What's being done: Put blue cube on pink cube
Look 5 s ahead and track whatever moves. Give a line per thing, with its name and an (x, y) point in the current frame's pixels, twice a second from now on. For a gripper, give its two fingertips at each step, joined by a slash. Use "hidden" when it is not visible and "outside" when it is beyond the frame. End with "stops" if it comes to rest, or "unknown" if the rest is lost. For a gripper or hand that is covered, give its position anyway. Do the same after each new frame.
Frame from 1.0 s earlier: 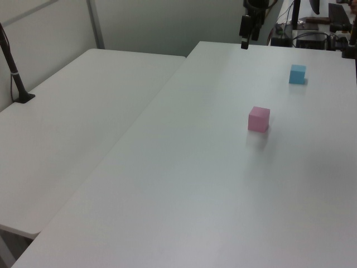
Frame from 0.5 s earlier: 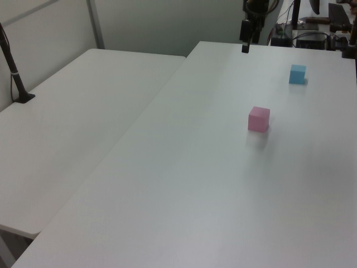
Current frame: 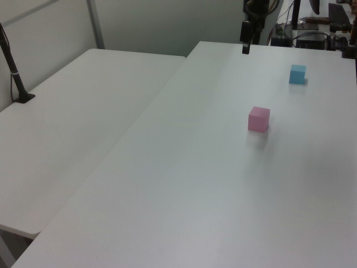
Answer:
gripper: (255, 45)/(246, 55) (255, 46)/(246, 55) (255, 46)/(246, 55) (256, 46)/(246, 55) (256, 46)/(246, 55) (260, 46)/(251, 55) (279, 29)/(269, 39) (294, 33)/(289, 44) (295, 49)/(290, 60) (303, 51)/(298, 62) (302, 63)/(297, 74)

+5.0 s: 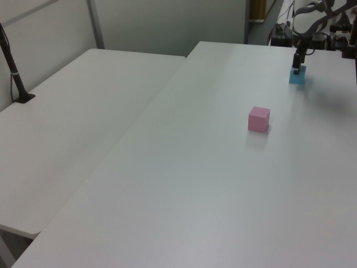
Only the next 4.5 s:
blue cube: (297, 74) (297, 74) (299, 67) (289, 59) (269, 65) (262, 77) (260, 93) (257, 103) stops
gripper: (302, 63)/(297, 74) (301, 67)/(297, 76) (302, 64)/(299, 71) (294, 49)/(290, 55) (273, 56)/(269, 62) (265, 71)/(259, 77) (265, 85)/(260, 92) (260, 98)/(255, 106) (261, 95)/(255, 105) (264, 89)/(255, 102)

